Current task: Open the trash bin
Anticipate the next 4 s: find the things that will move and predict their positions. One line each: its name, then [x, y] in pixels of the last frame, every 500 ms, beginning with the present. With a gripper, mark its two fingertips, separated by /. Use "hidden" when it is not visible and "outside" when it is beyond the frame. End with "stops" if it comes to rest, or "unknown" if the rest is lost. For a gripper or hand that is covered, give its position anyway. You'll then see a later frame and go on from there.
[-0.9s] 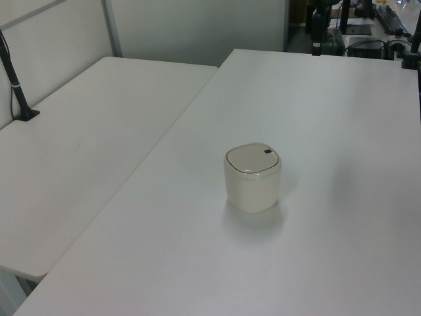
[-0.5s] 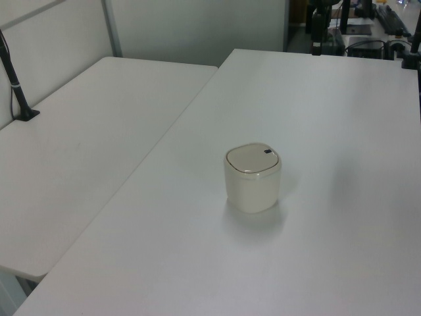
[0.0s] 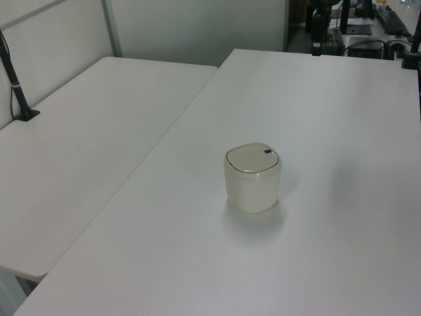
gripper: [323, 43]/[317, 56] [320, 53]/[319, 56] [309, 64]/[309, 64] [282, 101]/[282, 101] [265, 145]/[265, 145] [260, 154]/[260, 154] [265, 121]/[265, 121] [294, 70]/[294, 71] [314, 52]/[312, 57]

